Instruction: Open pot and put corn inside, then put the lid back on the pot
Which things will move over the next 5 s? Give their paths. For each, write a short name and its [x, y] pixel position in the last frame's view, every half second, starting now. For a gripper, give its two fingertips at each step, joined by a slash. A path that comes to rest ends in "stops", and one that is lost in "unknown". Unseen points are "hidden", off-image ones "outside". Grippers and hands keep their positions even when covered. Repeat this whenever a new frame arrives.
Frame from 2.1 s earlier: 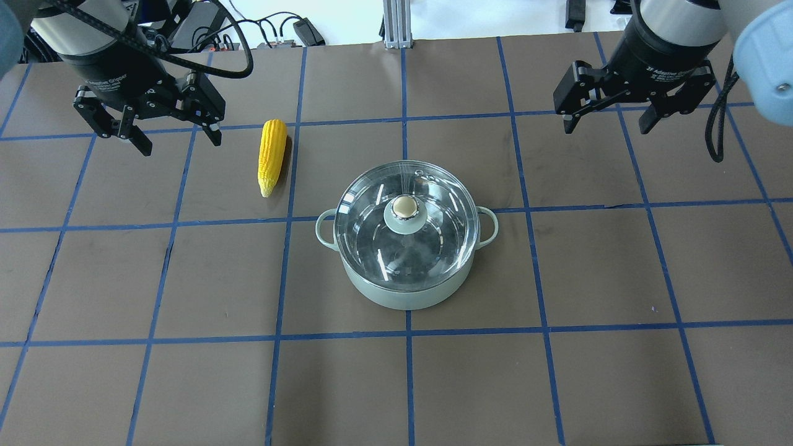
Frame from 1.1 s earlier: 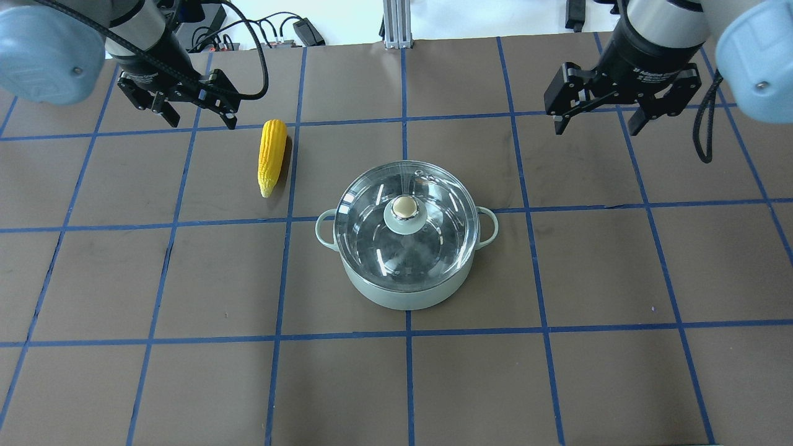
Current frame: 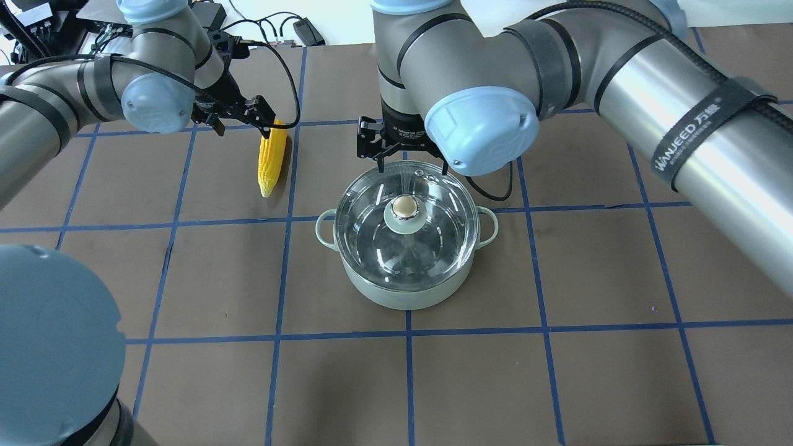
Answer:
yellow corn cob: [271, 156] [271, 156] [271, 156] [266, 156] [257, 153] [239, 143] [229, 132] [229, 131] [229, 130] [229, 129] [238, 124]
glass pot lid with knob: [406, 224] [406, 224] [406, 224] [406, 224] [406, 224] [406, 224] [406, 224] [406, 224] [406, 224] [405, 220] [422, 200]
robot's left gripper: [228, 135]/[269, 137] [245, 147]/[283, 148] [253, 160]/[288, 159] [262, 163]/[279, 161] [253, 162]/[271, 160] [238, 154]/[251, 153] [239, 150]/[244, 149] [239, 148]/[243, 148] [238, 148]/[243, 148] [239, 147]/[243, 147] [240, 142]/[245, 142]
robot's right gripper: [383, 172]/[440, 175] [384, 199]/[434, 202] [387, 203]/[431, 206] [389, 202]/[426, 205] [389, 203]/[425, 206] [390, 203]/[426, 205] [391, 209]/[427, 212] [388, 214]/[424, 216] [389, 214]/[420, 216] [392, 211]/[420, 213] [396, 186]/[427, 189]

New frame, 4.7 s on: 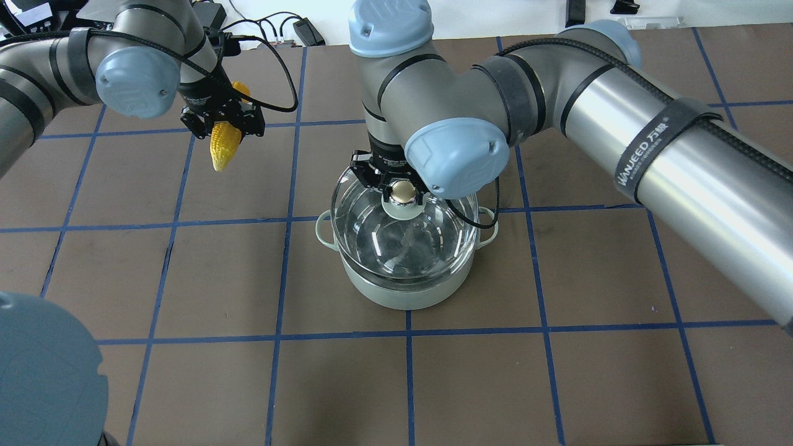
yellow corn cob: [229, 128] [247, 120] [296, 128] [350, 153] [374, 184] [393, 210] [401, 220] [407, 229] [408, 235] stops
glass pot lid with knob: [404, 217] [441, 183] [550, 140] [580, 134] [580, 135] [581, 135] [586, 145] [591, 160] [592, 167] [557, 173] [486, 177]
robot's left gripper: [239, 146]/[243, 146] [256, 139]/[261, 139] [301, 145]/[305, 145] [356, 164]/[361, 163] [387, 195]/[391, 195] [397, 222]/[402, 222] [402, 228]/[409, 228] [378, 223]/[425, 220] [347, 194]/[401, 189] [253, 131]/[308, 128] [199, 114]/[256, 113]
robot's right gripper: [390, 201]/[419, 203] [424, 168]/[455, 170] [538, 126]/[571, 125] [572, 120]/[605, 118] [572, 121]/[605, 119] [573, 121]/[605, 119] [580, 133]/[615, 132] [581, 145]/[616, 144] [583, 151]/[618, 150] [524, 158]/[559, 158] [438, 168]/[471, 169]

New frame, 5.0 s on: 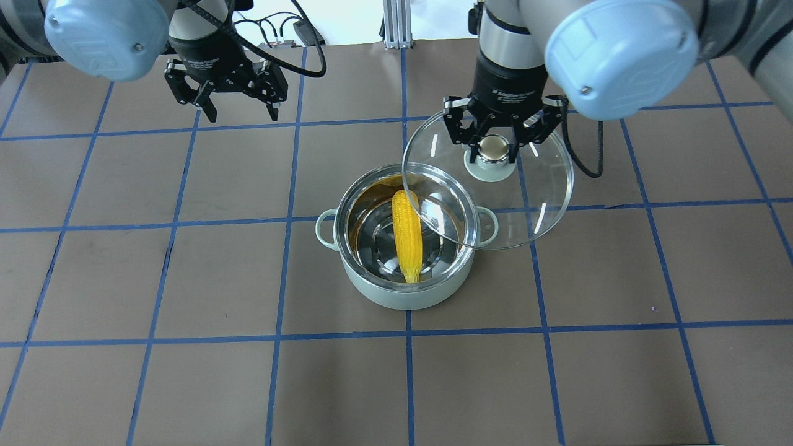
glass pot lid with knob: [488, 176] [426, 202] [406, 219] [401, 227] [401, 228] [403, 227] stops
robot's left gripper: [199, 114]/[256, 113] [188, 110]/[249, 110] [182, 112]/[245, 111] [205, 130]/[265, 126] [208, 133]/[267, 129] stops
robot's right gripper: [440, 168]/[473, 169] [402, 187]/[433, 189] [389, 201]/[418, 202] [386, 211]/[415, 213] [385, 214]/[414, 216] [387, 211]/[416, 212] stops

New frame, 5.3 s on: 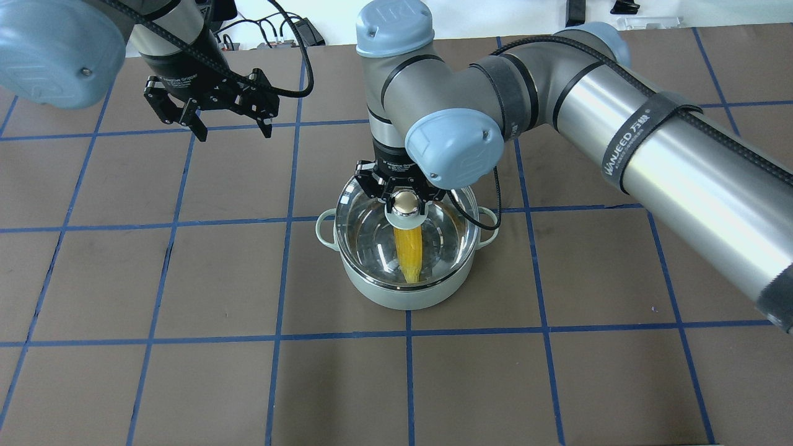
robot's right gripper: [393, 210]/[421, 212] [393, 209]/[422, 211] [393, 211]/[421, 213] [393, 212]/[421, 214] [392, 212]/[420, 214] [392, 213]/[420, 215] [393, 213]/[421, 216] [390, 212]/[423, 214] [384, 195]/[438, 200] [455, 137]/[514, 144] [527, 109]/[591, 112]

